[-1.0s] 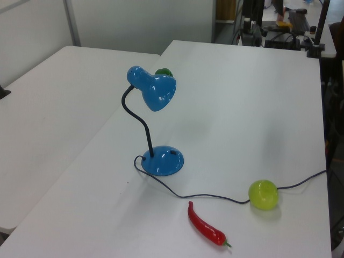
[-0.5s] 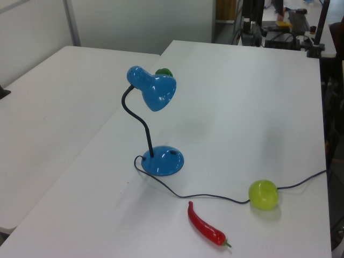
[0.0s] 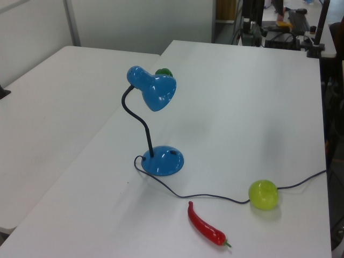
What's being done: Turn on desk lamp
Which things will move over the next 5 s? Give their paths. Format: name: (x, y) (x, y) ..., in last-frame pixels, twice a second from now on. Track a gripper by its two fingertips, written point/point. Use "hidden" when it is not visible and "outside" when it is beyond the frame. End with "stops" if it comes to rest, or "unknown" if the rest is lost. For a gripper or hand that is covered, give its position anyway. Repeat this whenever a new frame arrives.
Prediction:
gripper: (253, 22)/(247, 29) (247, 22)/(243, 30) (238, 29)/(235, 35) (230, 45)/(229, 48) (227, 65)/(227, 65) (225, 86)/(225, 86) (215, 109)/(215, 109) (206, 127)/(206, 128) (195, 138)/(195, 138) (184, 142)/(184, 142) (173, 147)/(173, 147)

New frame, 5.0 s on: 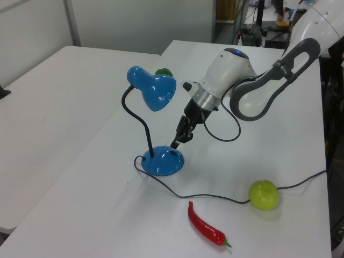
gripper: (173, 147)/(173, 147) (171, 150)/(171, 150) (170, 150)/(170, 150) (170, 150)/(170, 150) (171, 150)/(171, 150) (181, 144)/(181, 144) (208, 135)/(208, 136) (236, 95)/(236, 103) (253, 50)/(246, 58) (246, 45)/(239, 54) (237, 47)/(234, 57)

